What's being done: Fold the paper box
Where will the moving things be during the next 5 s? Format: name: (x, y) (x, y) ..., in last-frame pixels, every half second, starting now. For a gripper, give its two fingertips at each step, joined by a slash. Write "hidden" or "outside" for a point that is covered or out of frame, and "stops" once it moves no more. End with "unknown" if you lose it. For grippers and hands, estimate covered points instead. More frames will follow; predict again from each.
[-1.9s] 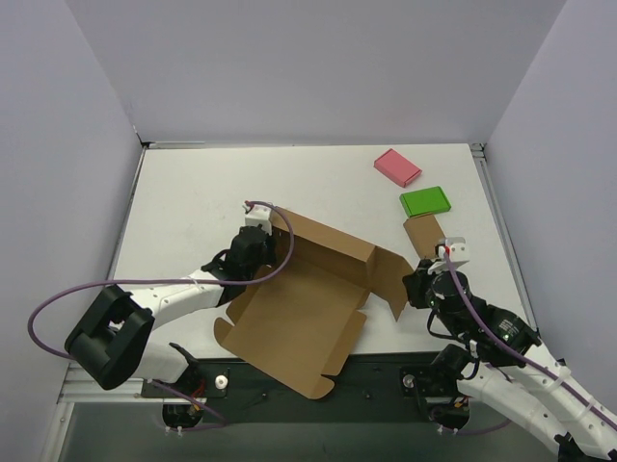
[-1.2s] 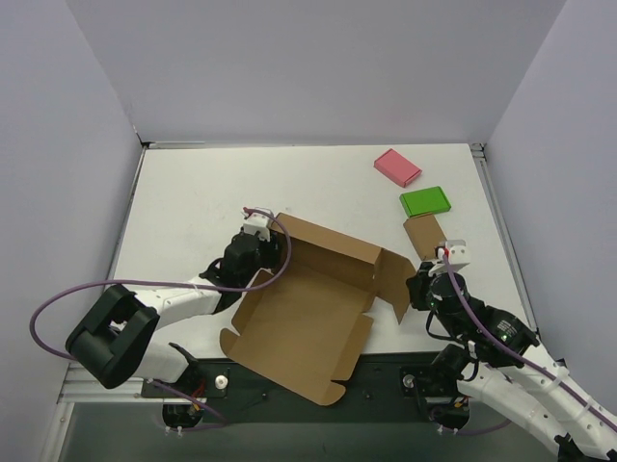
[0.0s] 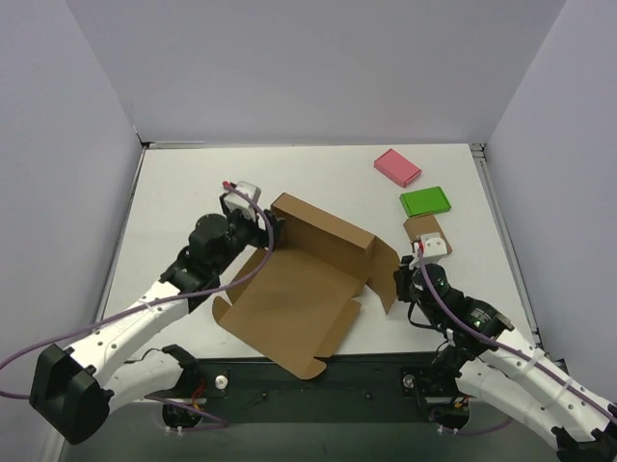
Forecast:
large brown cardboard box: (302, 280) (285, 272) (275, 269) (270, 269) (270, 269) (270, 269) (272, 268) (277, 265) (284, 259) (287, 260) (290, 263)
robot's left gripper: (257, 207)/(283, 218) (210, 185)/(237, 186) (211, 202)/(234, 200) (220, 201)/(230, 199) (221, 201)/(231, 199) (221, 201)/(231, 200) (222, 201)/(232, 200) (223, 201)/(232, 200) (223, 201)/(233, 200) (231, 202)/(241, 202) (234, 203)/(244, 202)
robot's right gripper: (395, 274)/(399, 273) (367, 249)/(371, 247) (356, 237)/(359, 235) (353, 240)/(370, 231) (341, 220)/(367, 223) (316, 220)/(335, 233) (312, 208)/(328, 223) (310, 198)/(317, 208) (311, 194)/(312, 196) (313, 199)/(324, 214) (338, 241)/(347, 244)

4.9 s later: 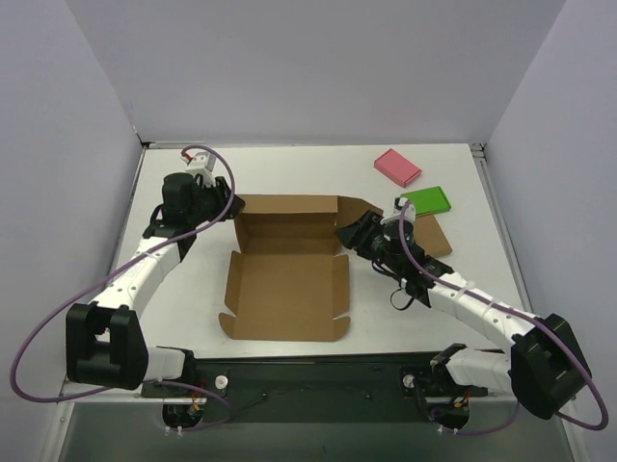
robot's right gripper: (337, 232)/(349, 237) (342, 246)/(346, 247) (344, 239)/(348, 240) (331, 241)/(335, 241) (342, 235)/(346, 236) (345, 241)/(348, 242) (332, 240)/(336, 240) (328, 245)/(331, 246) (328, 247)/(338, 248) (355, 223)/(379, 225) (386, 211)/(408, 220)

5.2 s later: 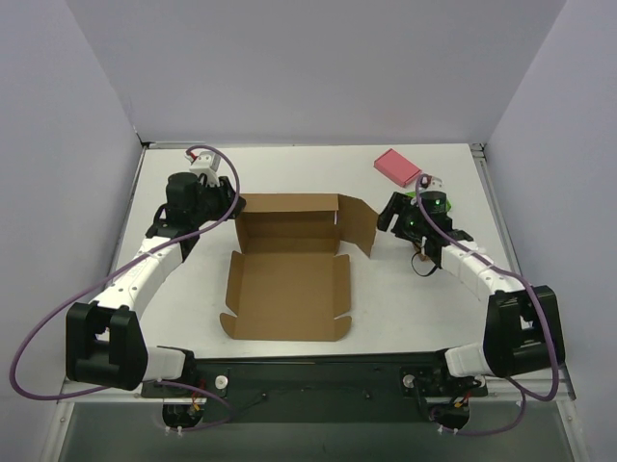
large brown cardboard box: (291, 263) (287, 265) (276, 268) (272, 266) (264, 266) (265, 269) (268, 272) (270, 274) (269, 277) (268, 268) (267, 253)
robot's left gripper: (234, 201)/(244, 202) (234, 201)/(245, 201) (233, 200)/(243, 201) (231, 198)/(241, 199) (227, 195)/(238, 197) (232, 197)/(243, 198) (234, 198)/(244, 200) (236, 200)/(246, 202) (228, 204)/(249, 208) (261, 209)/(278, 218) (304, 291)/(314, 298)
robot's right gripper: (377, 220)/(398, 227) (349, 226)/(364, 226) (332, 239)/(347, 234) (327, 236)/(342, 227) (319, 241)/(332, 229) (319, 251)/(335, 242) (318, 241)/(338, 238) (321, 242)/(337, 242) (337, 244)/(342, 244) (335, 236)/(338, 235) (344, 231)/(348, 231)

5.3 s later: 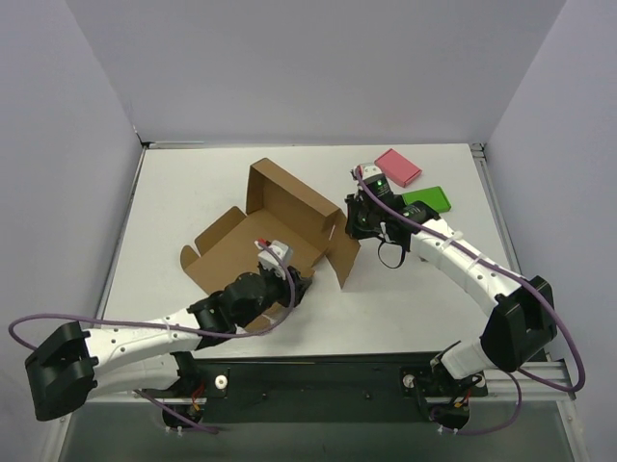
large brown cardboard box: (267, 244) (275, 255) (282, 266) (289, 275) (289, 274) (288, 274) (286, 276) (284, 277) (282, 275) (279, 277) (276, 279)
robot's left gripper: (299, 272)/(310, 279) (285, 289)/(294, 293) (323, 297)/(331, 301) (335, 300)/(343, 304) (333, 301)/(340, 305) stops
robot's right gripper: (347, 230)/(351, 230) (348, 228)/(351, 227) (350, 222)/(353, 222) (341, 240)/(357, 240) (368, 213)/(396, 219) (366, 225)/(387, 230) (338, 245)/(355, 241) (328, 256)/(345, 246) (318, 243)/(334, 232) (306, 241)/(322, 229) (305, 235)/(314, 228)

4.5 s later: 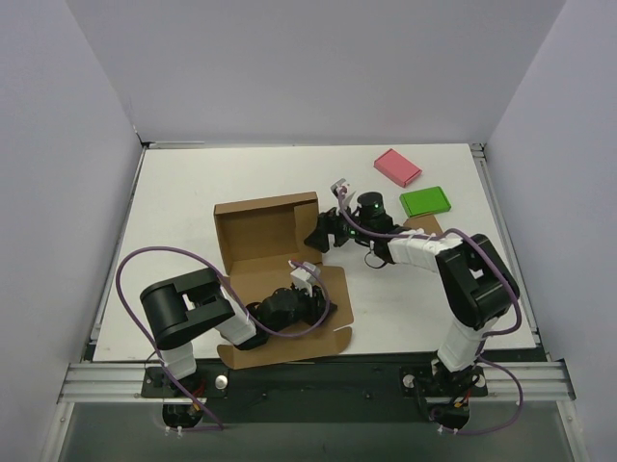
large brown cardboard box: (279, 277) (276, 279) (275, 278) (284, 277) (287, 283) (287, 287) (287, 288) (288, 287) (289, 286) (290, 285) (294, 284)
robot's left gripper: (331, 302)/(337, 306) (330, 301)/(336, 304) (329, 300)/(337, 304) (312, 262)/(332, 274) (264, 217)/(286, 241) (271, 227)/(284, 254) (271, 226)/(281, 247) (274, 226)/(277, 232) (275, 227)/(275, 227) (275, 226)/(275, 226) (281, 226)/(281, 226)
robot's right gripper: (305, 240)/(320, 229) (305, 234)/(314, 228) (306, 232)/(314, 226) (317, 235)/(324, 230) (318, 242)/(325, 236) (318, 243)/(324, 237) (318, 243)/(325, 237) (320, 244)/(326, 238) (317, 241)/(328, 234) (311, 240)/(327, 230) (324, 230)/(327, 229)

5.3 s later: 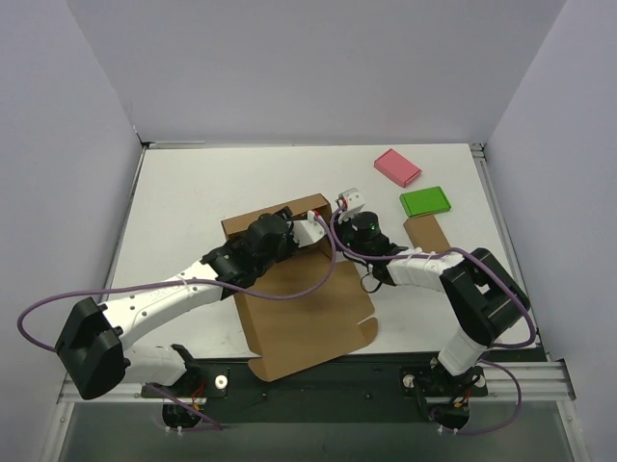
large brown cardboard box: (297, 284) (299, 284) (301, 285) (304, 284) (308, 282) (310, 281) (316, 281) (326, 274) (324, 252) stops
robot's left gripper: (277, 218)/(287, 235) (272, 218)/(279, 229) (276, 218)/(276, 218) (279, 217)/(279, 217) (279, 216)/(279, 216) (281, 216)/(281, 216) (282, 218)/(282, 218) (268, 229)/(268, 229) (266, 234)/(266, 234) (265, 234)/(265, 234) (245, 214)/(267, 224)
robot's right gripper: (325, 229)/(328, 228) (324, 231)/(327, 229) (327, 230)/(330, 228) (330, 226)/(334, 225) (332, 223)/(337, 222) (333, 222)/(339, 222) (340, 224)/(360, 225) (353, 212)/(383, 214) (384, 228)/(414, 235) (380, 238)/(406, 248) (376, 242)/(379, 242)

